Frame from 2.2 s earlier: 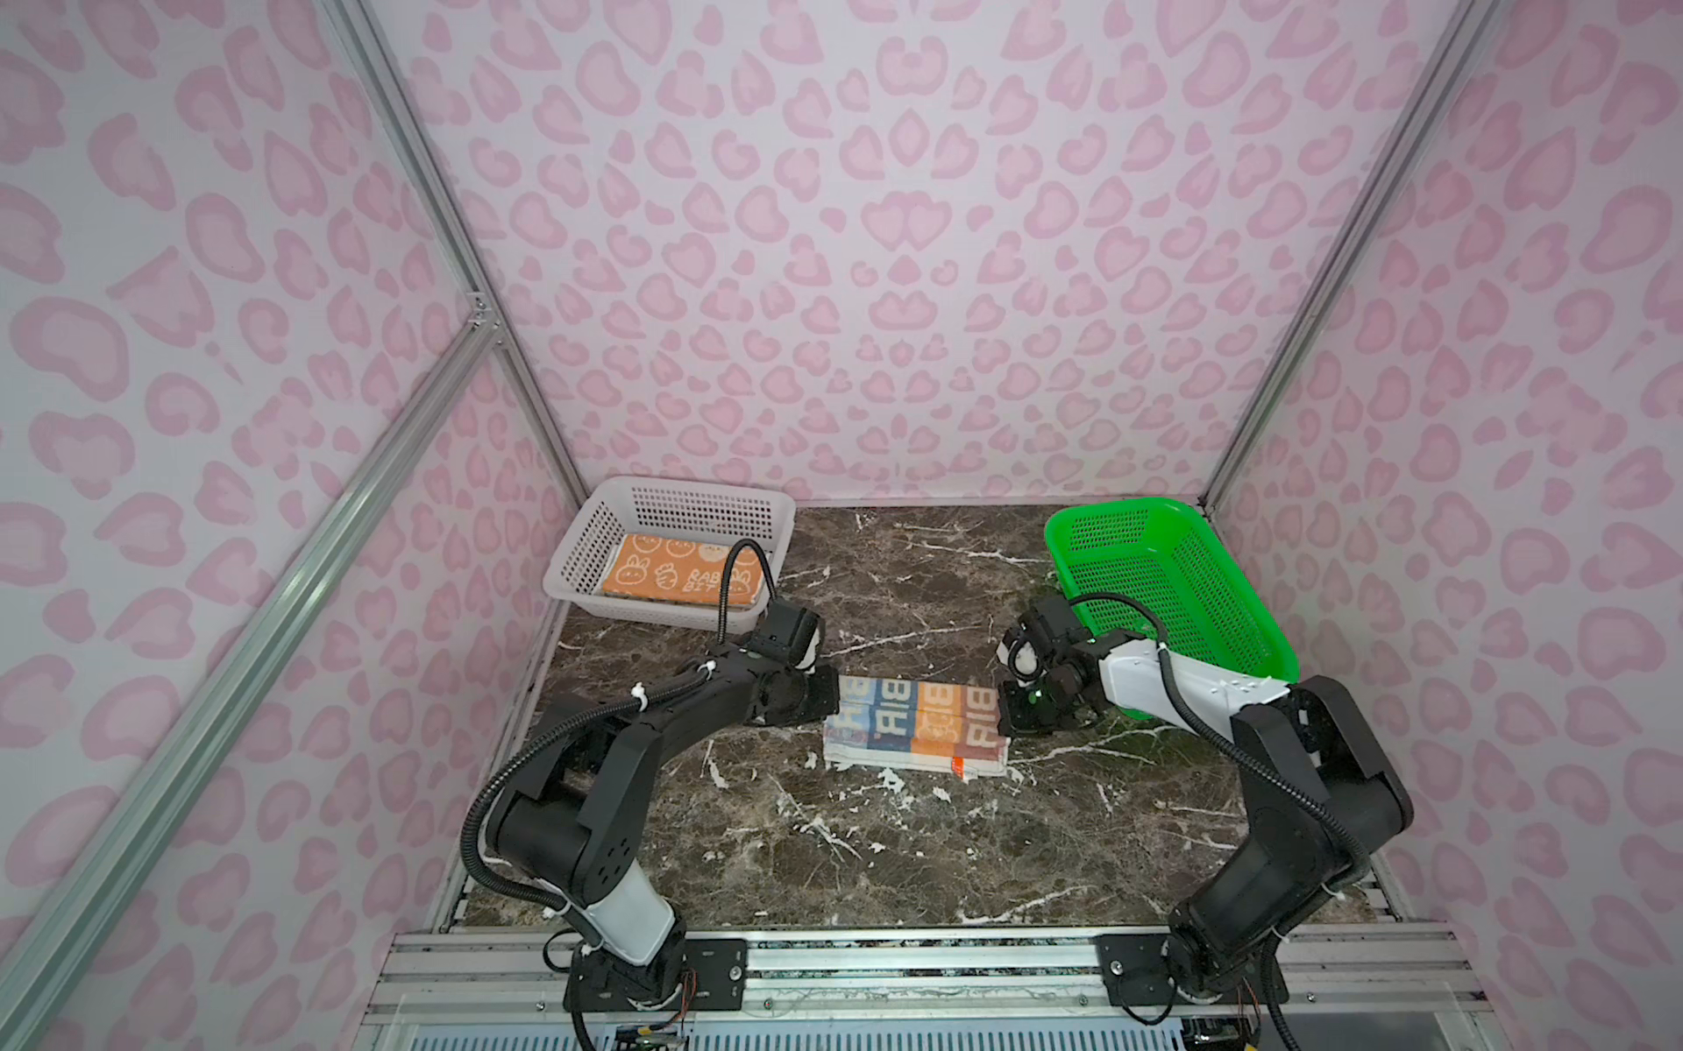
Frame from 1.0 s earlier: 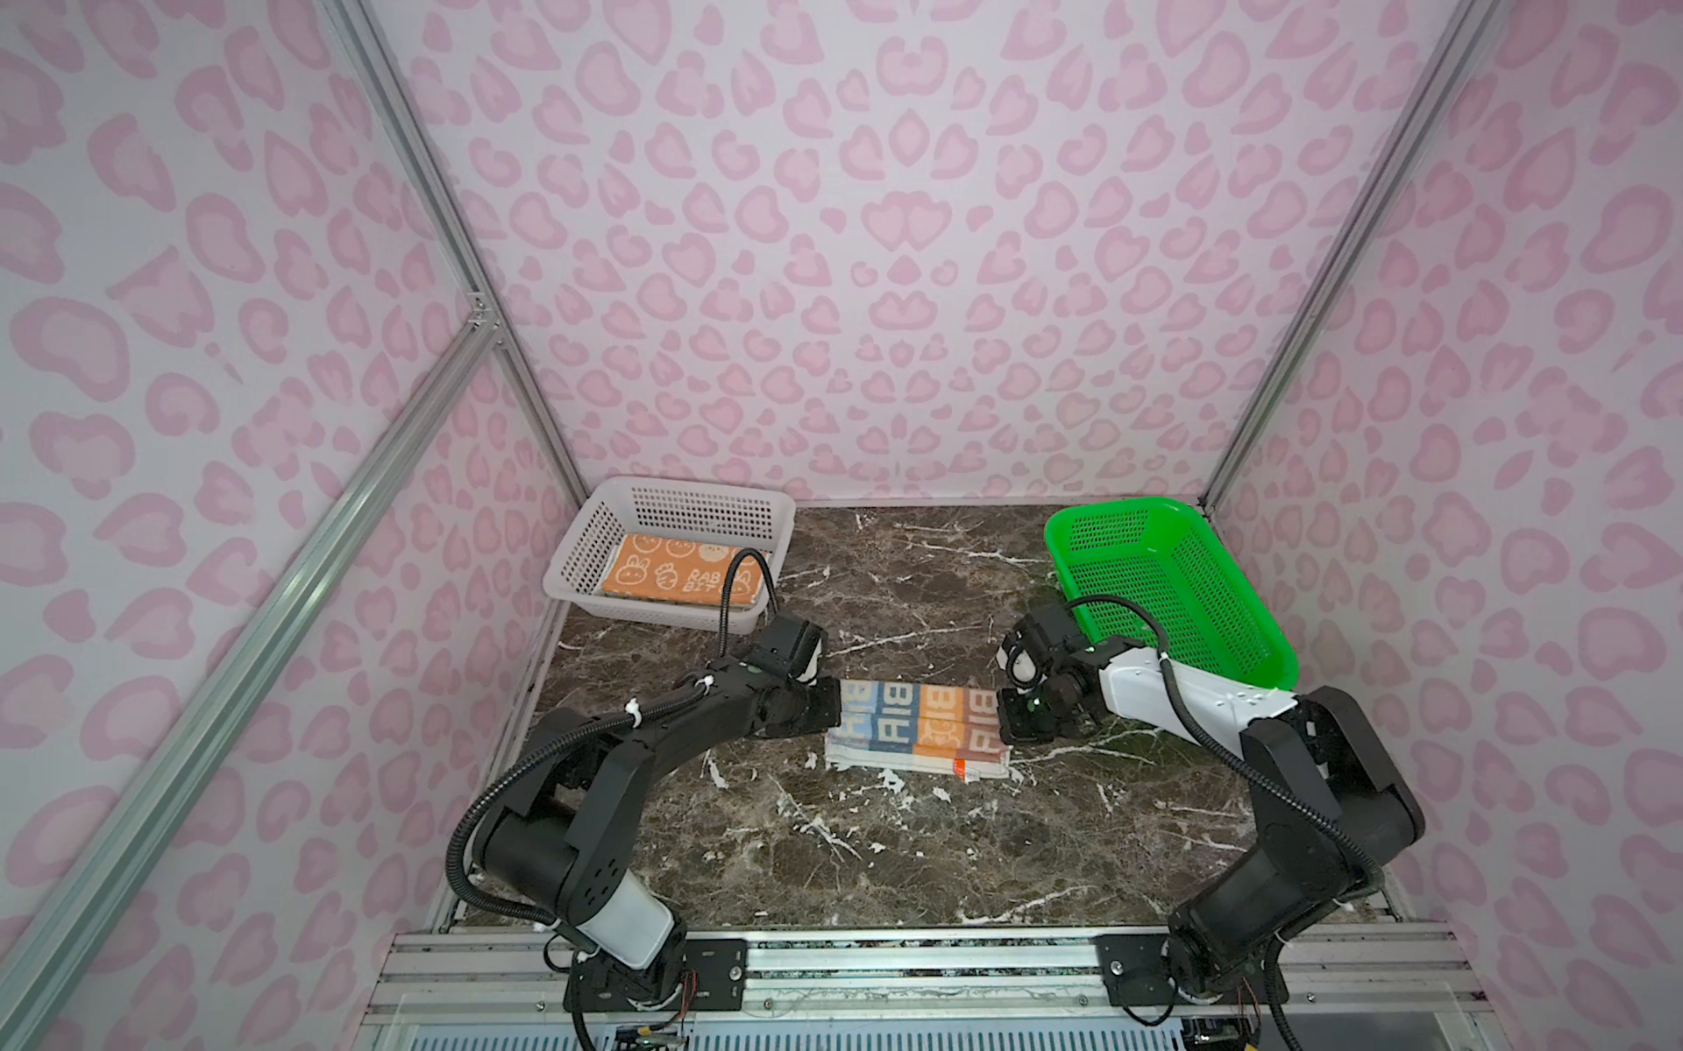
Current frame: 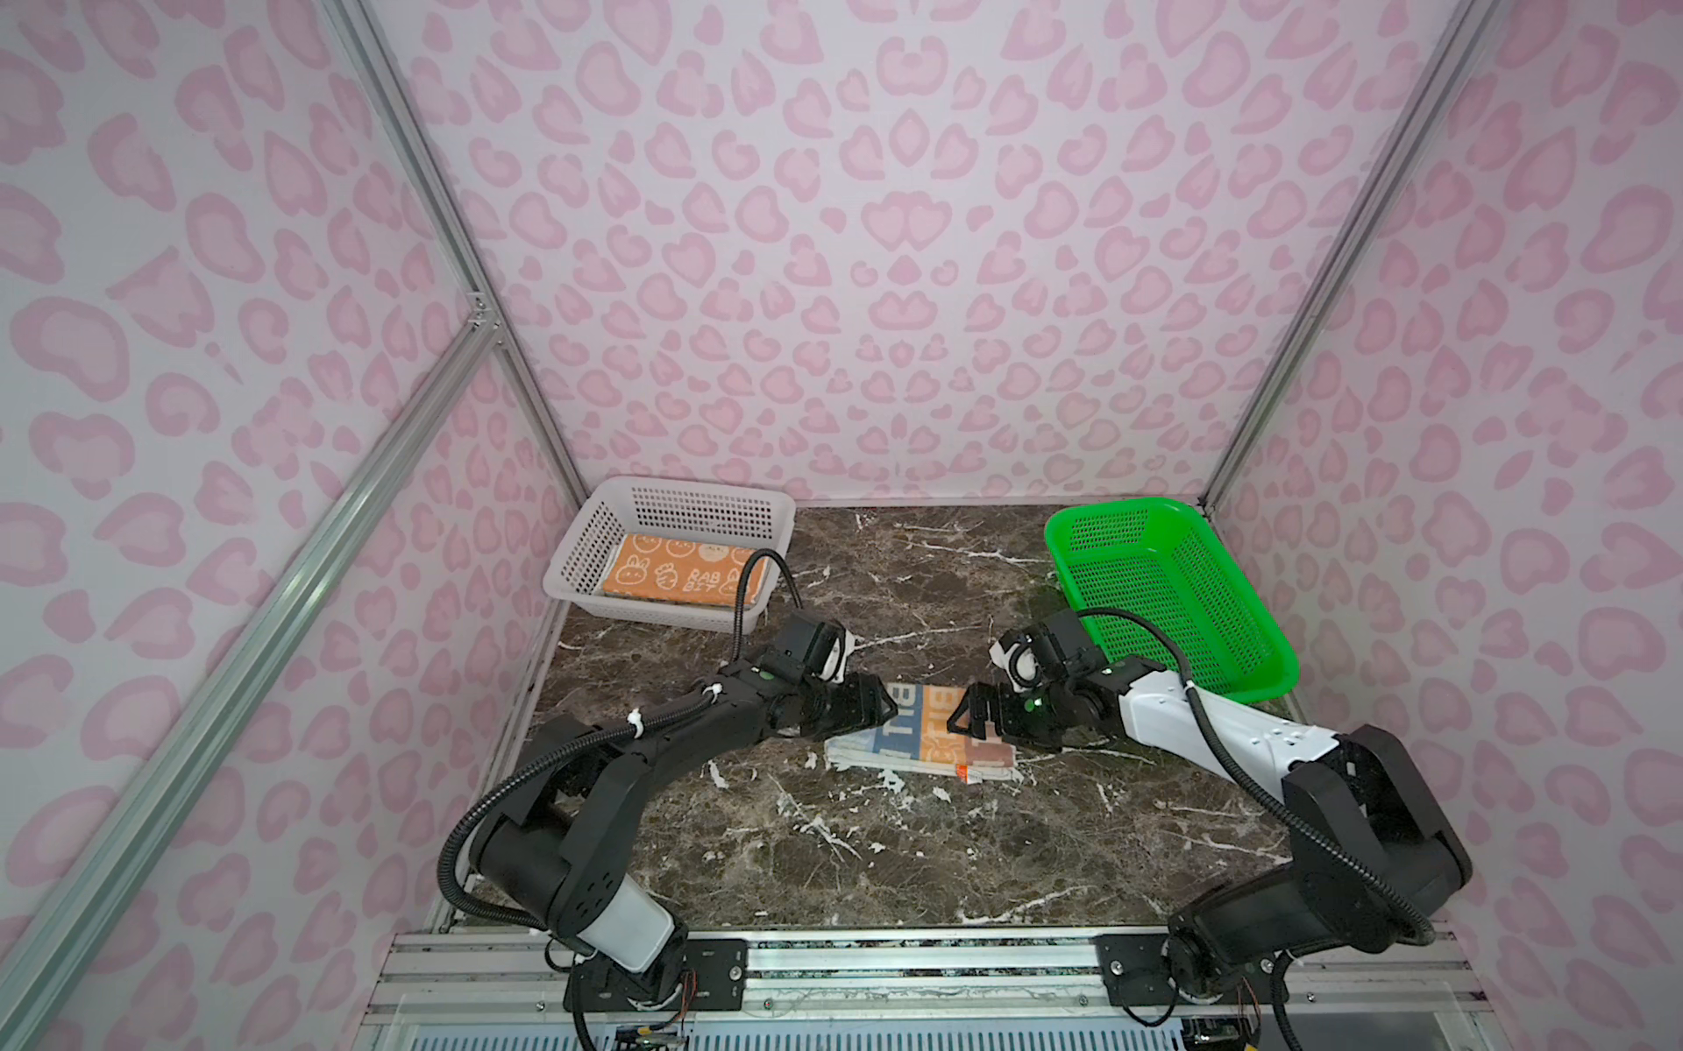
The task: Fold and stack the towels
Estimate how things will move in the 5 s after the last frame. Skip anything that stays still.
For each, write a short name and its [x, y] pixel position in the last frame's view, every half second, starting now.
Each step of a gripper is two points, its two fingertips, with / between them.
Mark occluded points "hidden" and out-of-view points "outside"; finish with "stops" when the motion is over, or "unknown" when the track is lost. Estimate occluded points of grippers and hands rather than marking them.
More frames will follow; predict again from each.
blue and orange lettered towel: [920, 730] [920, 730] [920, 730] [920, 730] [921, 730] [910, 722] [873, 698] [826, 623] [768, 562] [757, 557] [738, 552]
robot's left gripper: [857, 722]/[895, 711] [845, 734]/[887, 725] [820, 712]/[873, 709] [822, 731]/[866, 730] [849, 733]/[864, 733] [852, 733]/[855, 733] [814, 687]/[818, 687] [780, 581]/[783, 582] [716, 521]/[719, 523] [692, 528]/[695, 530] [667, 523]/[670, 525]
robot's right gripper: [950, 726]/[1001, 738] [953, 733]/[1006, 743] [964, 741]/[1020, 746] [953, 738]/[1008, 742] [938, 745]/[992, 744] [931, 742]/[985, 741] [929, 732]/[984, 730] [906, 675]/[959, 670] [866, 628]/[919, 622] [862, 614]/[915, 608] [857, 601]/[911, 595]

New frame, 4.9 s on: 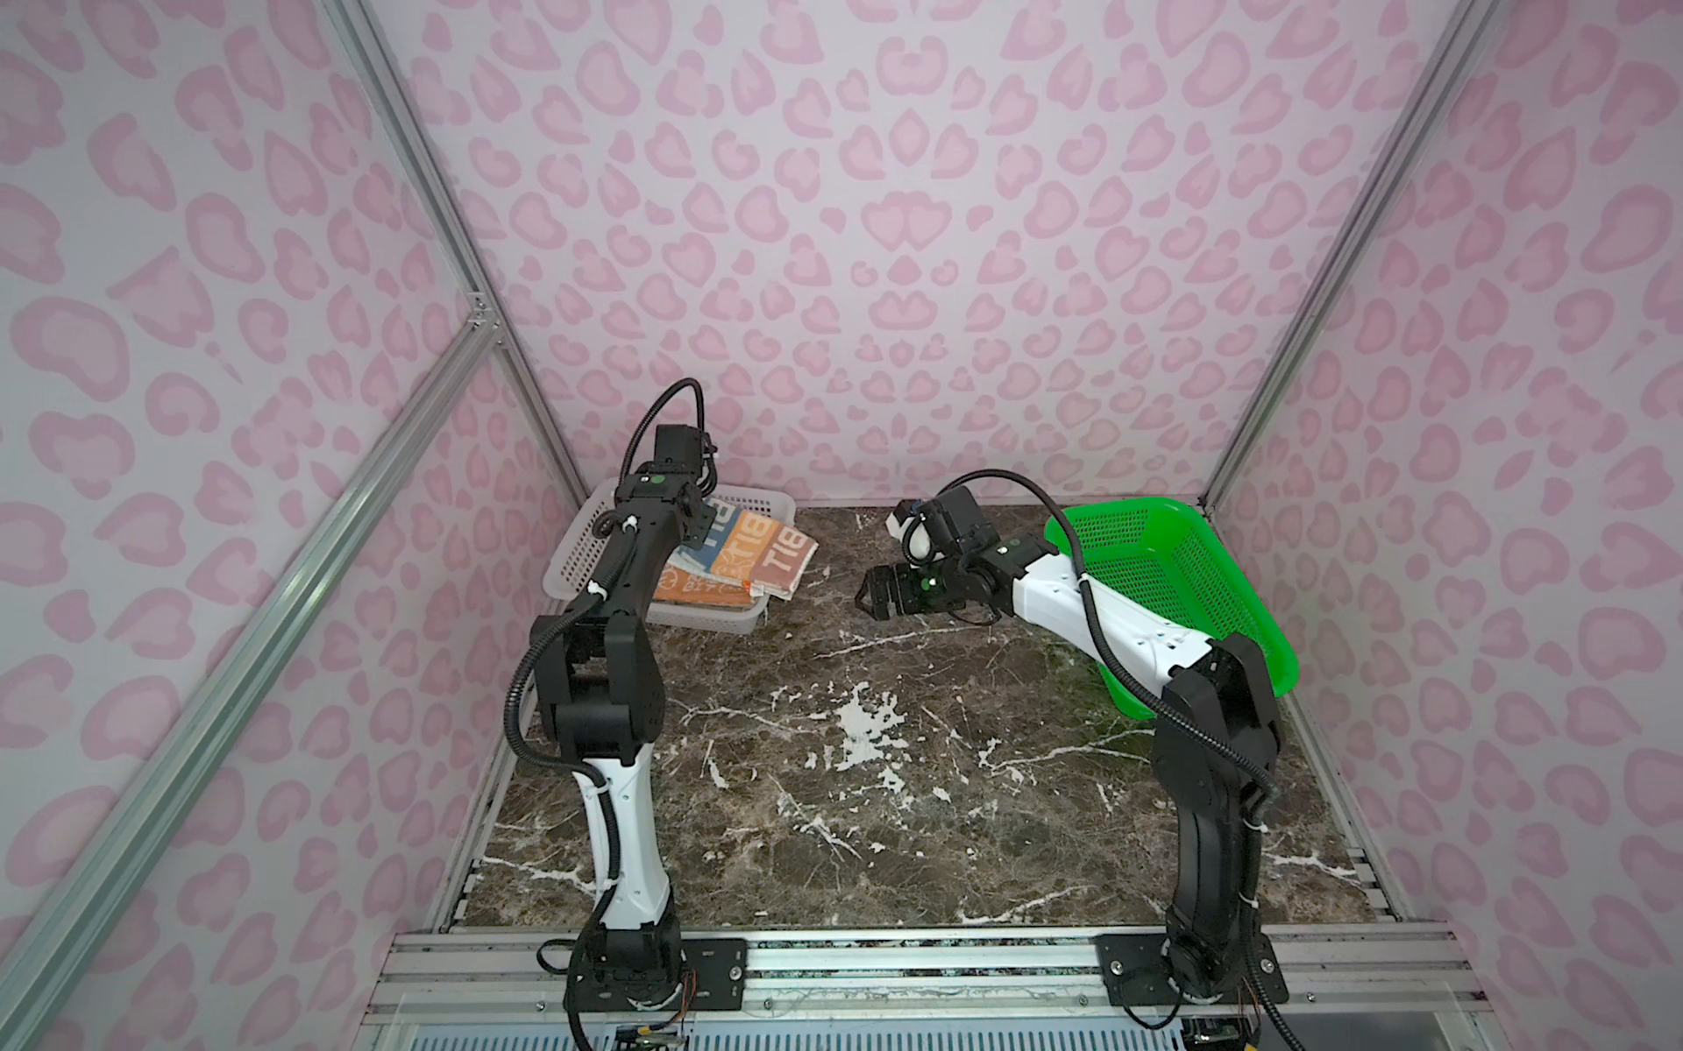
blue and orange lettered towel: [742, 552] [715, 555] [704, 560] [700, 562] [699, 562] stops
green plastic basket: [1167, 602] [1167, 602] [1167, 602] [1167, 602] [1167, 602] [1165, 602] [1105, 590] [1029, 576] [984, 571] [959, 574] [939, 575]
robot's left gripper: [669, 522]/[672, 524] [655, 530]/[658, 532] [645, 534]/[649, 535] [639, 545]/[642, 546] [602, 530]/[657, 549] [705, 455]/[765, 483] [836, 520]/[890, 561] [773, 575]/[838, 599] [733, 600]/[803, 614] [703, 600]/[774, 605] [625, 645]/[692, 628]
robot's right gripper: [857, 601]/[910, 595] [861, 606]/[914, 602] [866, 609]/[918, 606] [868, 612]/[920, 611] [905, 569]/[961, 568] [1055, 604]/[1120, 611] [1078, 642]/[1095, 643] [966, 595]/[973, 595] [855, 594]/[872, 596] [878, 553]/[936, 556] [1113, 592]/[1185, 611]

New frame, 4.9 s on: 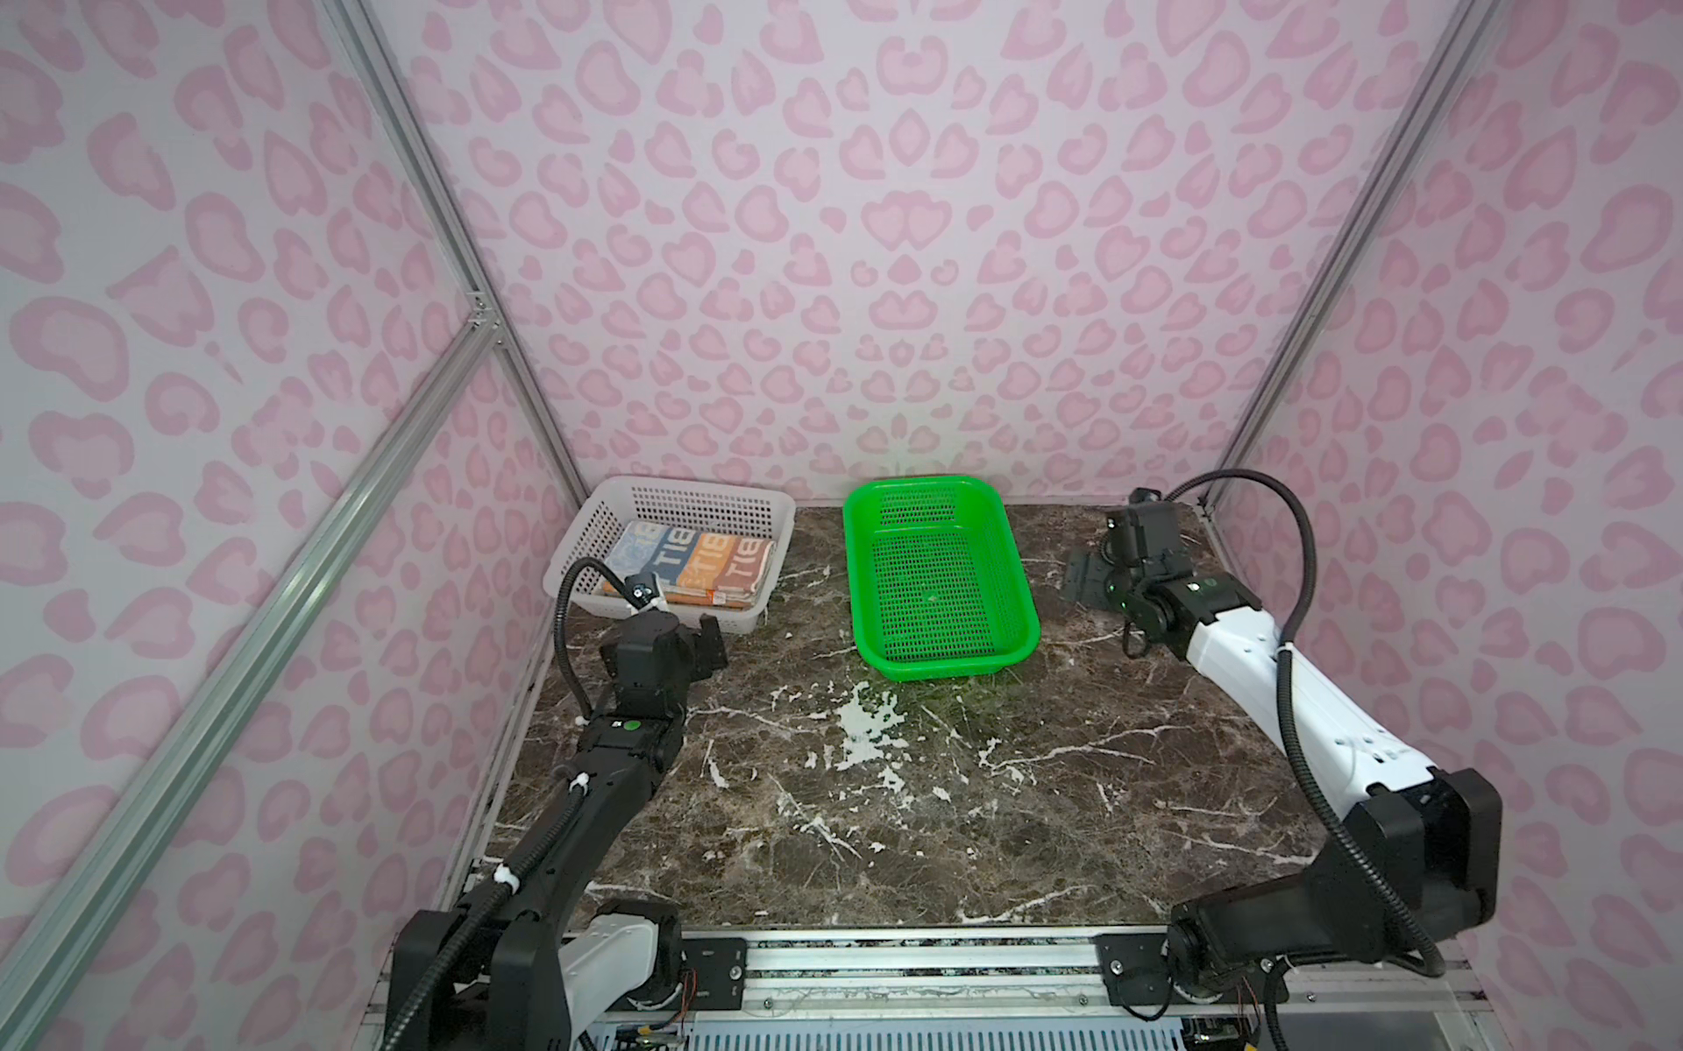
robot's right gripper: [1075, 571]/[1147, 584] [1148, 647]/[1220, 668] [1136, 650]/[1207, 669] [1127, 635]/[1196, 651] [1127, 635]/[1197, 651] [1123, 639]/[1193, 653] [1108, 634]/[1176, 640] stops

